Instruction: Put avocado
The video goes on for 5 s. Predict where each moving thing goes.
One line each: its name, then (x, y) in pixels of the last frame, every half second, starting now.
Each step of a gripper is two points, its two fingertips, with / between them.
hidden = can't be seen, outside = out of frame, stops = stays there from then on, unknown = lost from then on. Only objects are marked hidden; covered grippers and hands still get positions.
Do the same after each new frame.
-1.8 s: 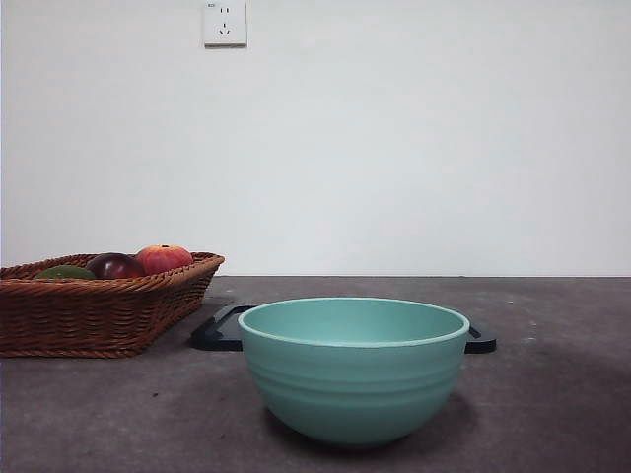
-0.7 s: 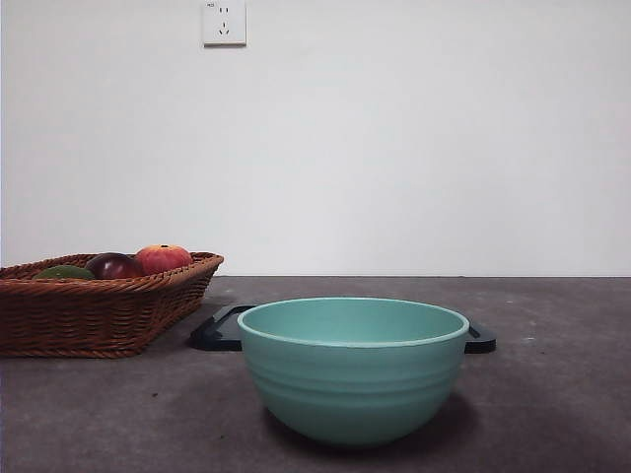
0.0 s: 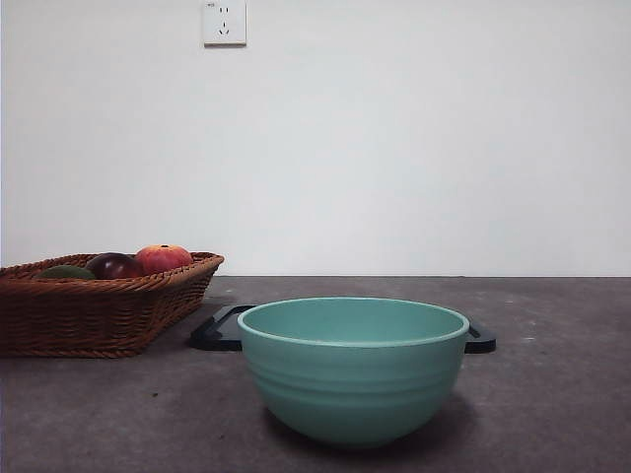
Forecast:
green avocado: (65, 292) (65, 292) (65, 292) (65, 292) (65, 292) (63, 292) (66, 269) (107, 168) (249, 154) (333, 282) (351, 359)
left black gripper: outside outside outside outside (2, 195)/(91, 189) (16, 258)/(92, 255) (33, 284)/(100, 285) (74, 178)/(156, 183) (211, 166)/(308, 170) (296, 290)/(397, 305) (307, 371)/(406, 385)

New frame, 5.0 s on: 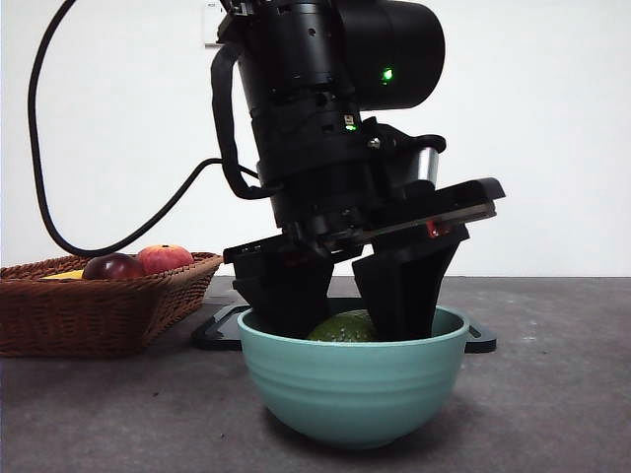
green avocado: (352, 362) (352, 364) (354, 366) (357, 367) (358, 367) (358, 367) (358, 367) (354, 363) (363, 319) (346, 300) (326, 294)
teal bowl: (353, 371) (356, 372) (360, 372) (361, 372) (361, 372) (361, 372) (361, 372) (362, 370) (375, 323) (353, 302) (328, 296)
left black gripper: (308, 374)/(406, 388) (304, 345)/(453, 343) outside outside outside outside outside outside outside outside outside
right black gripper: outside outside outside outside outside outside (442, 176)/(545, 228) (412, 352)/(522, 360) (440, 305)/(472, 305) (412, 289)/(421, 290) (374, 284)/(387, 294)

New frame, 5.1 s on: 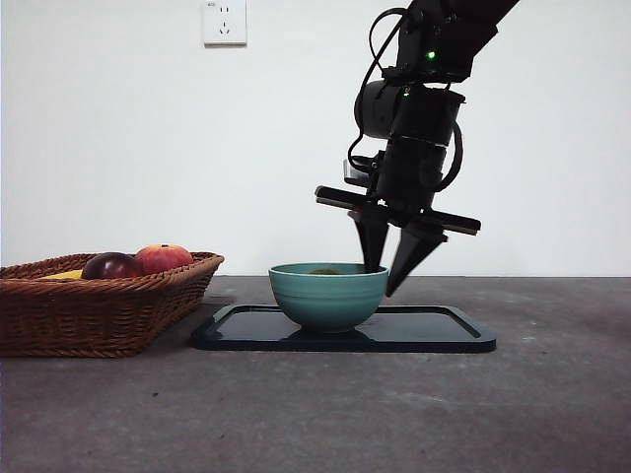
right black gripper: (372, 284)/(388, 296) (420, 134)/(512, 128) outside outside outside outside outside outside outside outside outside

